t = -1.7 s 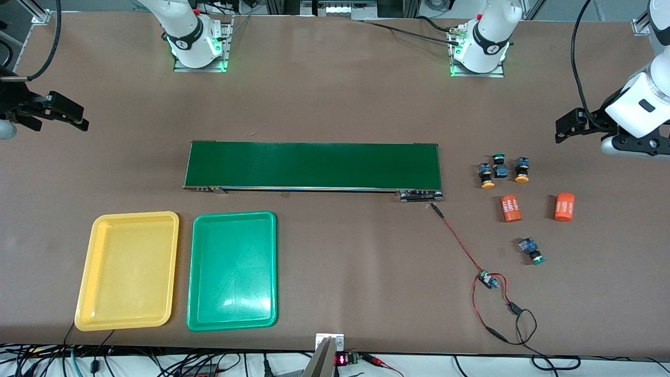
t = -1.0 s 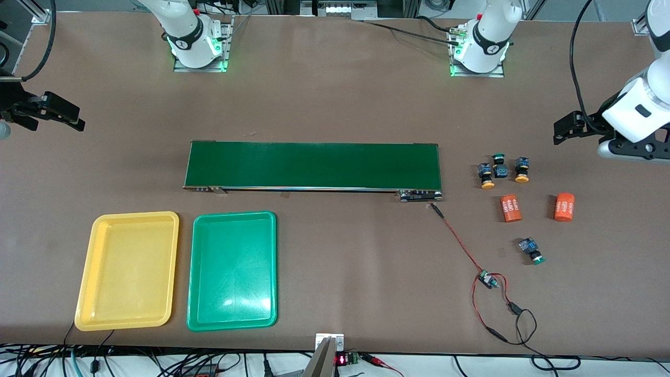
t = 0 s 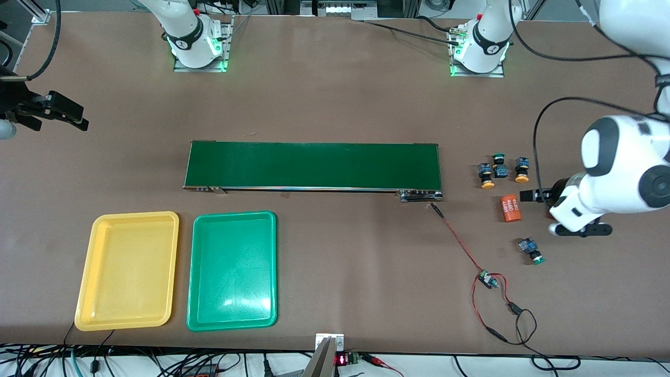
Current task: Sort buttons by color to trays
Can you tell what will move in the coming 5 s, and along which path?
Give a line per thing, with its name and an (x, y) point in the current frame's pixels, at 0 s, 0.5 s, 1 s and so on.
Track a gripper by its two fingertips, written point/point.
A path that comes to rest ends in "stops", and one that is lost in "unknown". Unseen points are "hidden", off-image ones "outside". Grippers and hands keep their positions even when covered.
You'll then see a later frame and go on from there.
orange cylinder: (511, 208) (511, 208) (511, 208) (494, 201) (456, 186) (419, 170) (402, 164) (400, 163) (397, 164) (392, 166) (386, 165)
robot's left gripper: (523, 196)/(555, 196) (506, 206)/(535, 205) (496, 207)/(518, 206) (503, 204)/(517, 205) (476, 178)/(489, 187) (436, 163)/(441, 178) (407, 151)/(407, 166) (408, 150)/(409, 171) (414, 145)/(422, 173) (455, 167)/(485, 183) (498, 206)/(532, 206)
robot's right gripper: (42, 127)/(85, 127) (45, 112)/(88, 113) (8, 77)/(58, 79) (16, 92)/(65, 94) (14, 101)/(63, 104) (11, 109)/(61, 111) (27, 114)/(75, 114) (46, 123)/(91, 123) (42, 130)/(87, 131) (43, 127)/(89, 128) (45, 133)/(92, 134)

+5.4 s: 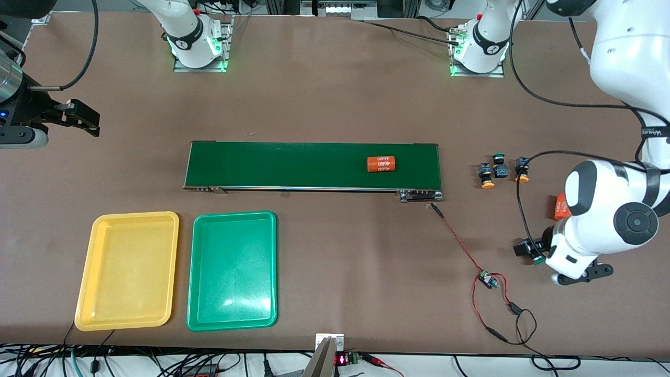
orange cylinder: (381, 163) (374, 163) (368, 163) (362, 163) (355, 163) (349, 163) (342, 163) (334, 163) (328, 163) (321, 163) (314, 163)
green push button: (531, 250) (531, 250) (531, 250) (505, 236) (446, 194) (412, 170) (401, 166) (398, 166) (394, 167) (387, 167) (380, 167)
robot's left gripper: (518, 251)/(549, 243) (523, 253)/(548, 244) (523, 246)/(533, 242) (502, 232)/(512, 229) (446, 189)/(457, 188) (406, 161)/(416, 161) (400, 160)/(415, 160) (415, 172)/(445, 170) (469, 199)/(502, 196) (500, 202)/(534, 204) (499, 183)/(529, 188)

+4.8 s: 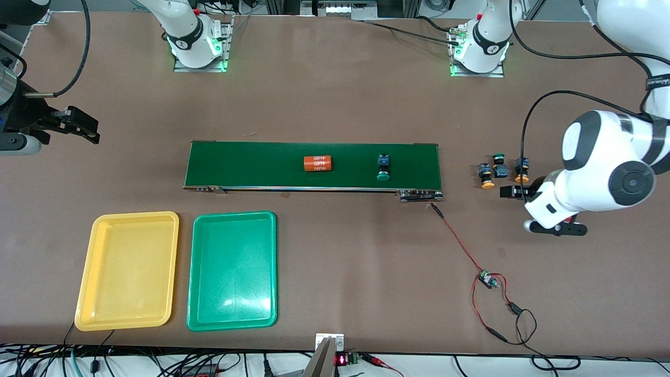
orange cylinder: (317, 163) (310, 163) (303, 163) (297, 163) (290, 163) (283, 163) (276, 163) (270, 162) (264, 162) (258, 162) (251, 162)
green push button: (383, 167) (376, 167) (369, 167) (362, 167) (355, 167) (349, 167) (342, 167) (335, 167) (329, 167) (323, 167) (316, 167)
yellow push button: (486, 175) (486, 175) (486, 175) (487, 176) (487, 177) (488, 178) hidden hidden (400, 162) (393, 162) (386, 162)
robot's left gripper: (504, 194)/(536, 196) (481, 167)/(510, 170) (470, 160)/(495, 162) (469, 167)/(490, 168) (475, 170)/(484, 170) (469, 163)/(480, 164) (406, 150)/(416, 150) (399, 153)/(418, 154) (414, 148)/(444, 148) (471, 162)/(500, 156) (487, 164)/(514, 162)
robot's right gripper: (50, 140)/(95, 140) (50, 141)/(96, 140) (50, 141)/(95, 141) (50, 141)/(96, 141) (56, 144)/(101, 143) (56, 146)/(101, 145) (61, 148)/(105, 147) (80, 163)/(121, 161) (113, 176)/(151, 172) (213, 159)/(249, 157) (270, 156)/(301, 157)

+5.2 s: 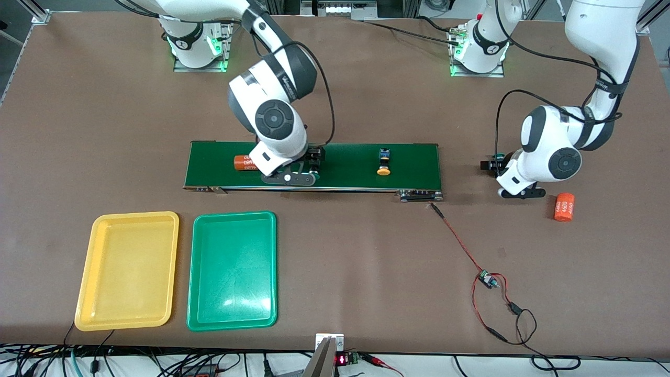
orange cylinder: (248, 162) (241, 162) (235, 162) (229, 162) (222, 162) (219, 162) hidden (204, 161) hidden hidden (183, 165)
green push button: (313, 167) (309, 167) hidden hidden hidden hidden hidden (223, 241) stops
yellow push button: (383, 162) (377, 162) (370, 162) (364, 162) (358, 161) (352, 161) (346, 161) (339, 161) (334, 161) (327, 161) (321, 161)
green push button: (499, 165) (499, 165) (499, 165) (471, 157) (441, 156) (420, 160) (413, 160) (406, 159) (401, 159) (394, 159) (388, 159)
robot's left gripper: (484, 165)/(511, 164) (486, 167)/(511, 168) (492, 168)/(504, 169) (480, 164)/(493, 166) (426, 153)/(438, 156) (410, 161)/(425, 164) (414, 159)/(442, 163) (467, 165)/(497, 164) (526, 180)/(558, 186) (548, 202)/(577, 212) (555, 201)/(584, 212)
robot's right gripper: (283, 157)/(313, 160) (289, 161)/(318, 166) (289, 163)/(317, 168) (291, 165)/(308, 169) (295, 174)/(305, 176) (257, 207)/(268, 209) (226, 233)/(237, 233) (218, 243)/(228, 242) (211, 238)/(239, 235) (248, 203)/(278, 203) (285, 166)/(314, 170)

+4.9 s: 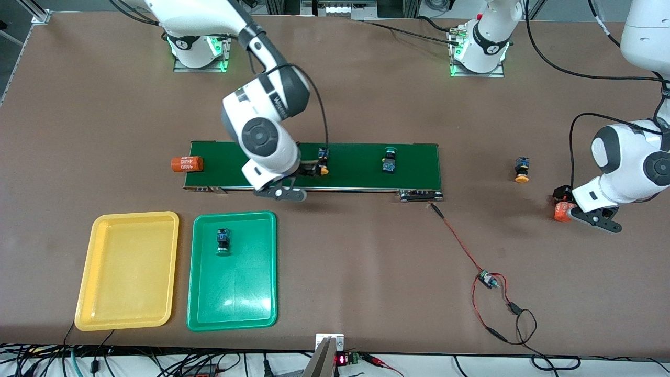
orange cylinder: (186, 163) (171, 172) (157, 180) stops
orange cylinder: (564, 207) (563, 207) (547, 196) (490, 179) (433, 163) (412, 166) (403, 166) (396, 165) (389, 165) (384, 164) (377, 164)
yellow push button: (322, 161) (316, 161) (310, 161) (299, 171) (286, 182) (227, 207) (166, 225) (147, 236) (154, 242) stops
green push button: (389, 159) (383, 159) (377, 159) (370, 159) (363, 159) (357, 159) (351, 159) (345, 159) (339, 159) (333, 159) (326, 159)
robot's left gripper: (556, 202)/(585, 213) (553, 201)/(573, 209) (540, 190)/(555, 196) (474, 174)/(490, 177) (429, 162)/(445, 163) (401, 164)/(415, 163) (399, 164)/(427, 162) (457, 174)/(486, 167) (507, 168)/(535, 169) (511, 160)/(539, 164) (510, 164)/(534, 168)
robot's right gripper: (280, 171)/(310, 175) (292, 159)/(320, 163) (293, 158)/(320, 162) (299, 160)/(309, 162) (284, 178)/(294, 181) (213, 211)/(224, 211) (150, 230)/(160, 228) (144, 237)/(153, 232) (145, 245)/(158, 238) (140, 239)/(167, 226) (165, 206)/(197, 198)

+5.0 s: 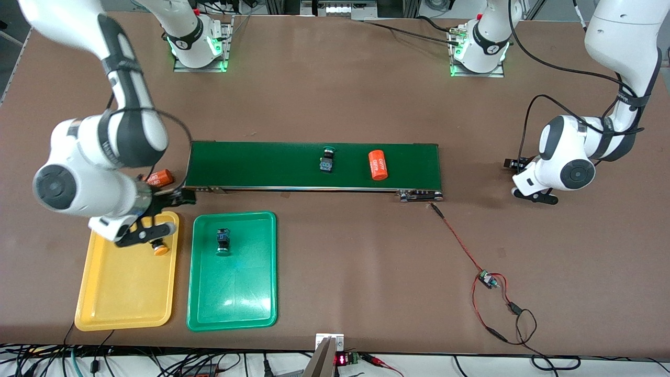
orange cylinder: (378, 164) (371, 164) (364, 164) (358, 164) (350, 164) (344, 164) (337, 164) (330, 164) (323, 163) (316, 163) (309, 163)
green push button: (327, 159) (320, 159) (314, 159) hidden hidden hidden hidden hidden (239, 224) (245, 249) (248, 254)
yellow push button: (521, 170) (524, 170) (510, 169) (466, 165) (430, 163) (416, 164) (410, 164) (403, 164) (396, 164) (389, 164) (382, 163)
robot's left gripper: (510, 164)/(535, 169) (516, 165)/(526, 167) (512, 163)/(522, 166) (458, 157)/(467, 159) (420, 158)/(429, 160) (412, 160)/(431, 163) (438, 165)/(467, 169) (487, 171)/(522, 173) (532, 162)/(572, 164) (551, 151)/(593, 153) (540, 148)/(581, 152)
robot's right gripper: (162, 208)/(193, 200) (243, 161)/(275, 161) (282, 152)/(312, 156) (286, 166)/(314, 171) (288, 167)/(313, 172) (290, 165)/(307, 168) (296, 167)/(308, 169) (263, 195)/(276, 197) (233, 232)/(246, 232) (237, 262)/(250, 261) (233, 255)/(254, 254)

